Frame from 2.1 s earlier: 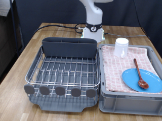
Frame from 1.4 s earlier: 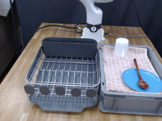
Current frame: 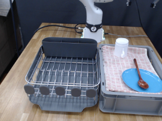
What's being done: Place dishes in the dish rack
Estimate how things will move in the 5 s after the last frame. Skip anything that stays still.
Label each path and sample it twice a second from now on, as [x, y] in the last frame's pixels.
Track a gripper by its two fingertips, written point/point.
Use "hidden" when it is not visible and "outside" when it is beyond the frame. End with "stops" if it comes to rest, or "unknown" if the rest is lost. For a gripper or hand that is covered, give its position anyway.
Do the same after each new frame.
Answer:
gripper: [129, 5]/[149, 7] [134, 9]/[153, 11] [140, 17]/[160, 19] [143, 30]/outside [145, 39]/outside [139, 46]/[158, 47] [137, 53]/[155, 54] [138, 56]/[156, 57] [139, 62]/[157, 64] [140, 62]/[159, 63] [137, 63]/[156, 65]

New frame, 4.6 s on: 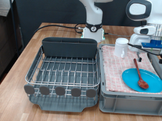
brown wooden spoon: [140, 75] [140, 75] [140, 75] [140, 75] [140, 75] [140, 75] [141, 74] [142, 65] [138, 55] [124, 50] [110, 43]
gripper: [140, 62]/[158, 63] [137, 63]/[155, 65] [135, 66]/[153, 68] [131, 70]/[149, 71] [130, 72]/[147, 73] [134, 73]/[143, 73] [138, 73]/[140, 73] [140, 64]/[142, 64] [134, 52]/[137, 52] [125, 50]/[127, 51] [112, 43]/[114, 43]

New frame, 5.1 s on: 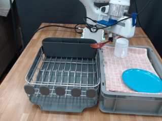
brown wooden spoon: [108, 42] [103, 37] [97, 30] [94, 26] [90, 28] [85, 31] [81, 34] [81, 38] [80, 41] [80, 42] [80, 42]
gripper: [111, 41]/[112, 42] [106, 36]/[107, 37] [99, 30]/[100, 31] [97, 25]/[97, 26] [93, 27]/[93, 28] [87, 29]/[87, 30] [83, 35]/[83, 36] [83, 38]/[83, 39] [81, 40]/[81, 40] [76, 37]/[77, 40] [77, 28]/[80, 33]

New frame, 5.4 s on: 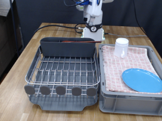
gripper: [86, 21]/[90, 24] [100, 13]/[110, 16] [100, 15]/[113, 16] [108, 20]/[125, 22] [110, 23]/[128, 25] [117, 31]/[136, 33] [121, 39]/[140, 40] [122, 47]/[141, 47] [124, 54]/[142, 53] [121, 62]/[138, 61] [120, 67]/[138, 66]

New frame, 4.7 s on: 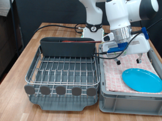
blue plastic plate: [143, 81] [143, 81] [143, 81] [143, 81] [145, 81] [146, 81] [146, 81] [145, 80] [144, 78] [139, 74] [133, 64]
gripper: [120, 64]/[137, 63] [120, 69]/[138, 67] [121, 71]/[138, 70] [122, 72]/[139, 71] [124, 73]/[140, 72] [128, 73]/[133, 73] [127, 73]/[128, 73] [127, 73]/[128, 72] [126, 69]/[127, 69] [122, 64]/[123, 64] [118, 52]/[118, 52]

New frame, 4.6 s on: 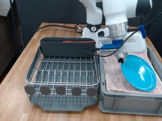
blue plastic plate: [138, 73] [132, 62] [126, 51] [120, 47] [95, 44] [77, 43] [66, 42] [50, 43] [46, 46] [44, 47] [45, 49]
gripper: [121, 62]/[122, 62] [117, 49]/[117, 49] [115, 38]/[115, 38] [107, 32]/[107, 32] [85, 29]/[86, 29] [64, 28]/[64, 28] [56, 28]/[56, 29] [41, 29]/[41, 30] [37, 32]/[37, 33] [36, 33]/[36, 33] [38, 35]/[38, 35]

